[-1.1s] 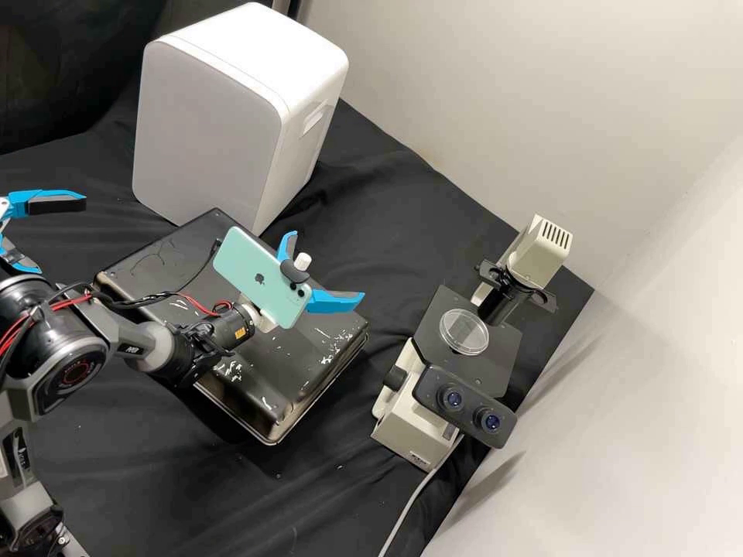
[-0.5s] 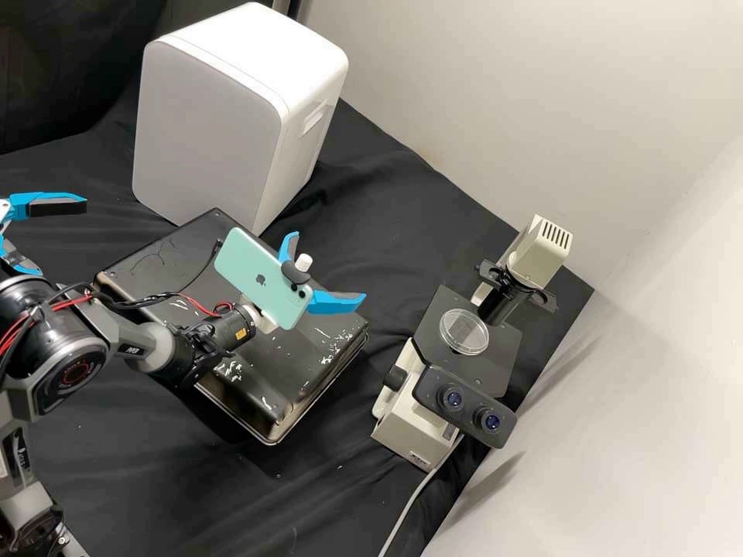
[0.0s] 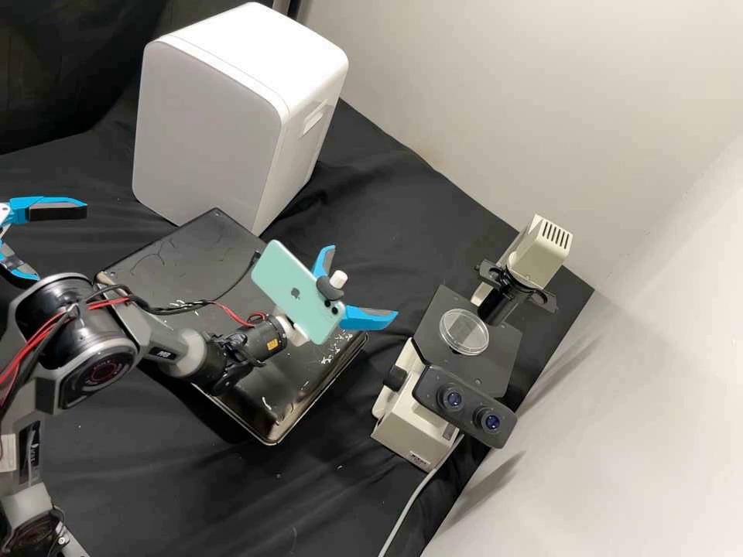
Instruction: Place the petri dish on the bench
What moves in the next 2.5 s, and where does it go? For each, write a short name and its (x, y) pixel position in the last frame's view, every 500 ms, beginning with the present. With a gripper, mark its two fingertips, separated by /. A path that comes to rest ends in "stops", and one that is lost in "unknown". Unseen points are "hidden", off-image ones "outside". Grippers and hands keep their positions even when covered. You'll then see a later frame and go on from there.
left gripper: (87, 210)/(39, 278) (88, 214)/(41, 286) (89, 217)/(41, 291) stops
right gripper: (334, 246)/(397, 313) (361, 263)/(420, 334) (386, 276)/(441, 349) (406, 285)/(460, 358) (419, 287)/(474, 358) (427, 288)/(483, 359)

